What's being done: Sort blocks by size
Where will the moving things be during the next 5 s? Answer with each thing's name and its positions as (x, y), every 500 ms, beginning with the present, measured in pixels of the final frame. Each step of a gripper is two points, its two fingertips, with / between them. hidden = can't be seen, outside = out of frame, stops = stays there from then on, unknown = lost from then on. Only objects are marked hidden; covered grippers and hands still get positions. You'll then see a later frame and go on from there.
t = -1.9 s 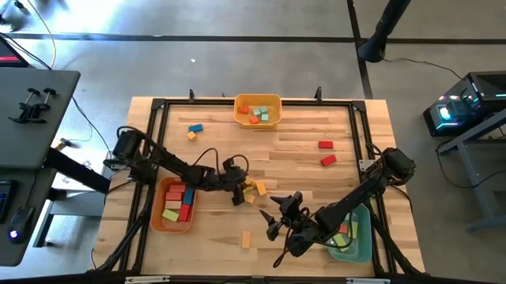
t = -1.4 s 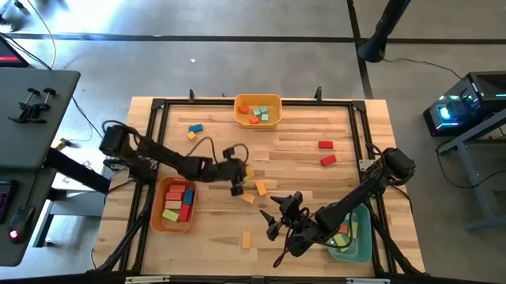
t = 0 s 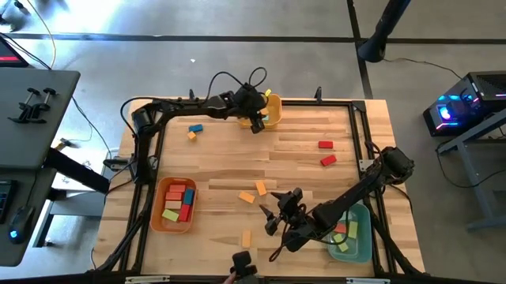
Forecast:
long orange block: (247, 197) (247, 197) (247, 197) (247, 197) (247, 197) (247, 197) (247, 198) (249, 200) (298, 211) (340, 237) hidden
long orange block: (261, 188) (261, 188) (261, 188) (261, 188) (261, 188) (264, 187) (270, 187) hidden (274, 187) stops
robot's left gripper: (262, 110)/(264, 114) (261, 106)/(263, 110) (265, 103)/(269, 110) (248, 130)/(248, 138) (230, 161)/(229, 171) (228, 169)/(228, 178) (228, 167)/(228, 177) (228, 166)/(228, 175) (227, 162)/(228, 171) (228, 160)/(229, 169) (228, 156)/(229, 166)
robot's right gripper: (260, 205)/(271, 193) (261, 204)/(272, 192) (260, 201)/(271, 190) (254, 213)/(264, 201) (241, 213)/(247, 199) (243, 202)/(248, 189) (248, 202)/(251, 192) (250, 204)/(252, 197) (297, 216)/(301, 210) (348, 244)/(354, 241) (351, 242)/(358, 239)

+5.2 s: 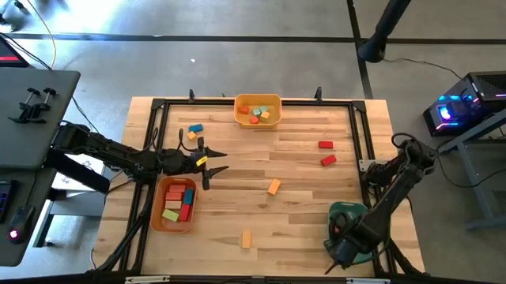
robot's left gripper: (228, 156)/(229, 165) (228, 156)/(229, 165) (229, 156)/(229, 165) (231, 157)/(232, 167) (227, 190)/(226, 200) (222, 193)/(220, 203) (226, 185)/(225, 194) (227, 160)/(229, 169) (226, 165)/(228, 173) (231, 202)/(227, 210) (247, 229)/(236, 237)
robot's right gripper: (345, 242)/(351, 238) (347, 246)/(358, 240) (294, 217)/(302, 208) (261, 215)/(267, 204) (251, 222)/(256, 211) (248, 205)/(256, 196) (247, 199)/(253, 190) (257, 185)/(262, 175) (276, 191)/(281, 182) (269, 213)/(273, 204) (276, 228)/(281, 219)

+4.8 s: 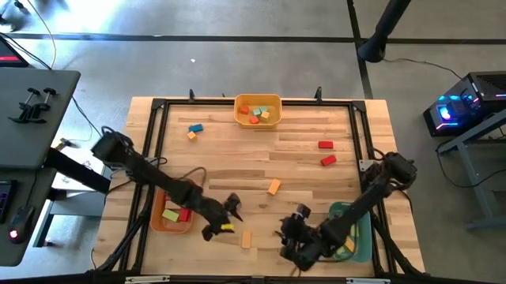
long orange block: (246, 239) (247, 239) (248, 240) (252, 238) (261, 233) (261, 234) hidden hidden hidden hidden hidden
robot's left gripper: (242, 222)/(235, 231) (251, 235)/(239, 242) (249, 236)/(239, 240) (258, 232)/(254, 235) (262, 228)/(261, 229) (261, 230)/(260, 231) (263, 226)/(262, 227) (263, 227)/(261, 229) (264, 225)/(259, 231) (264, 225)/(259, 231) (267, 212)/(263, 219)
robot's right gripper: (275, 230)/(280, 220) (275, 226)/(281, 216) (274, 229)/(280, 220) (277, 235)/(282, 227) (273, 233)/(279, 225) (265, 241)/(270, 228) (269, 246)/(274, 234) (265, 233)/(268, 228) (313, 251)/(315, 249) (351, 250)/(354, 250) (345, 247)/(353, 245)

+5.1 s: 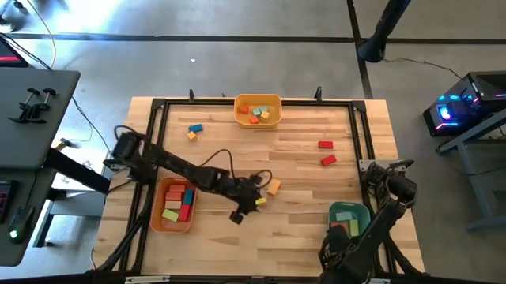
small orange cube: (191, 136) (191, 136) hidden hidden hidden hidden hidden hidden (267, 109) stops
robot's left gripper: (265, 203)/(261, 211) (243, 166)/(243, 174) (203, 128)/(207, 135) (185, 133)/(194, 143) (187, 133)/(198, 140) (192, 136)/(198, 142) (209, 144)/(210, 147) (254, 122)/(256, 125) (262, 105)/(266, 115) (251, 96)/(254, 107) (245, 143)/(244, 156)
robot's right gripper: (344, 247)/(354, 244) (307, 224)/(317, 214) (281, 203)/(290, 194) (272, 201)/(280, 191) (272, 208)/(280, 197) (269, 212)/(277, 201) (266, 212)/(275, 201) (265, 212)/(273, 202) (265, 212)/(273, 202) (262, 204)/(271, 195) (256, 189)/(262, 178)

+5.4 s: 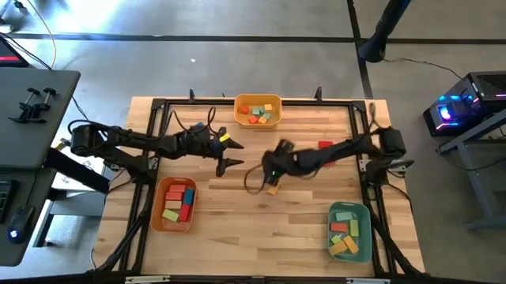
long red block: (328, 160) (328, 160) hidden (290, 181) hidden hidden hidden hidden hidden hidden hidden
robot's left gripper: (244, 149)/(244, 160) (243, 147)/(244, 159) (242, 148)/(243, 160) (243, 148)/(244, 160) (242, 148)/(244, 161) (242, 149)/(243, 161) (243, 155)/(244, 168) (244, 170)/(244, 183) (242, 174)/(242, 188) (241, 169)/(243, 182) (258, 179)/(261, 192)
robot's right gripper: (266, 165)/(271, 154) (319, 158)/(329, 151) (321, 170)/(330, 164) (300, 171)/(304, 166) (295, 180)/(293, 169) (294, 190)/(290, 179) (299, 192)/(300, 186) (340, 227)/(345, 222) (348, 235)/(357, 229) (317, 214)/(330, 203) (273, 202)/(282, 188)

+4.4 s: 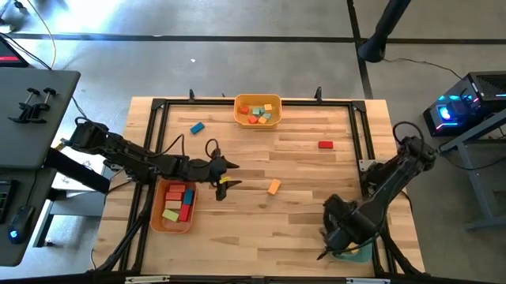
robot's left gripper: (240, 168)/(242, 181) (253, 176)/(255, 189) (276, 184)/(278, 197) (277, 177)/(280, 191) (272, 182)/(275, 196) (276, 190)/(276, 197) (240, 187)/(240, 191) (175, 192)/(177, 196) (168, 198)/(170, 203) (171, 186)/(177, 193) (182, 183)/(189, 192)
robot's right gripper: (335, 223)/(349, 213) (276, 206)/(285, 191) (274, 198)/(284, 184) (276, 201)/(286, 187) (276, 202)/(286, 187) (276, 202)/(285, 187) (276, 202)/(285, 188) (276, 199)/(287, 185) (276, 200)/(286, 186) (276, 200)/(286, 186) (275, 195)/(286, 182)

